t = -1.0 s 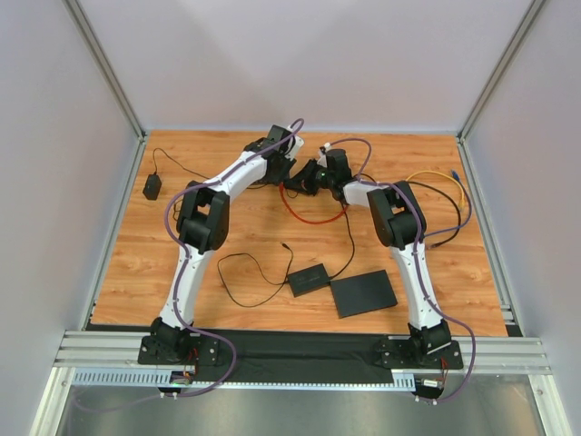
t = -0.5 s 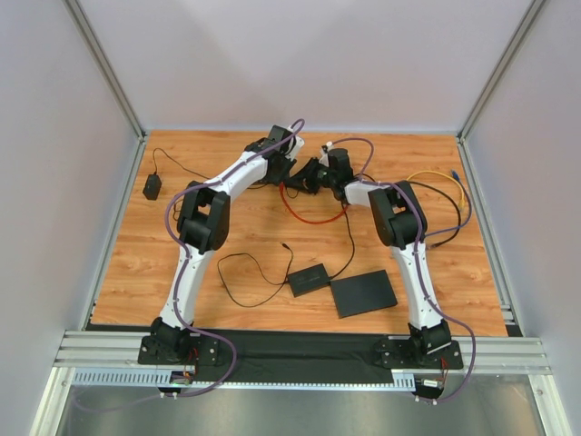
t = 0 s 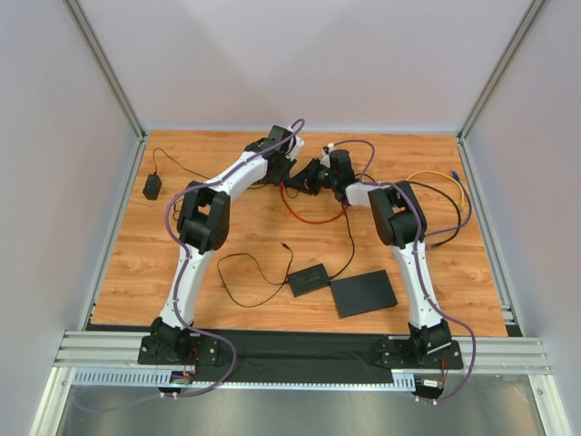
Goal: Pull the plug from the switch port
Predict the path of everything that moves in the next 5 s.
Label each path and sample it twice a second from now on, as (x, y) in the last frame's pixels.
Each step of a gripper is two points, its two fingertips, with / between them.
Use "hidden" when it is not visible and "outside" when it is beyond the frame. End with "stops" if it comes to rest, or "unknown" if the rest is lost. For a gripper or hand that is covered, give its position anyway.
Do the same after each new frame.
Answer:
thin black adapter cable: (216, 185) (216, 185) (216, 185) (218, 186) (222, 187) (234, 187) (244, 188) stops
robot's right gripper: (288, 182)/(289, 183) (287, 183)/(287, 183) (288, 183)/(288, 183) (288, 193)/(288, 193) (296, 195)/(296, 195) (317, 196)/(317, 196) (325, 184)/(338, 191) (298, 176)/(316, 180) (285, 184)/(292, 187) (283, 180)/(288, 185) (285, 180)/(287, 183)

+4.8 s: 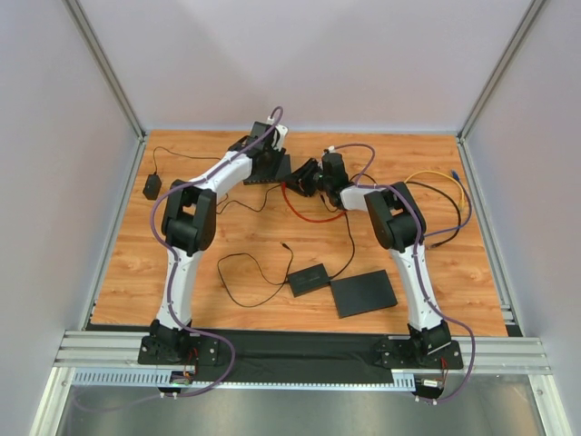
red network cable: (314, 212) (314, 212) (314, 212) (314, 212) (315, 215) (318, 217) (325, 204) (375, 188) (418, 214) stops
robot's left gripper: (262, 169)/(273, 174) (262, 173)/(273, 177) (268, 173)/(279, 178) (268, 170)/(280, 176) (268, 172)/(279, 178) (261, 177)/(274, 182) (247, 149)/(263, 152) (251, 153)/(266, 156) (253, 155)/(268, 158) (255, 154)/(272, 157) (256, 166)/(282, 168)
robot's right gripper: (284, 179)/(287, 184) (286, 181)/(287, 182) (287, 181)/(287, 181) (287, 181)/(287, 181) (289, 186)/(289, 187) (291, 189)/(291, 189) (293, 167)/(293, 167) (350, 133)/(350, 133) (400, 165)/(401, 165) (404, 160)/(420, 175) (352, 151)/(378, 164)

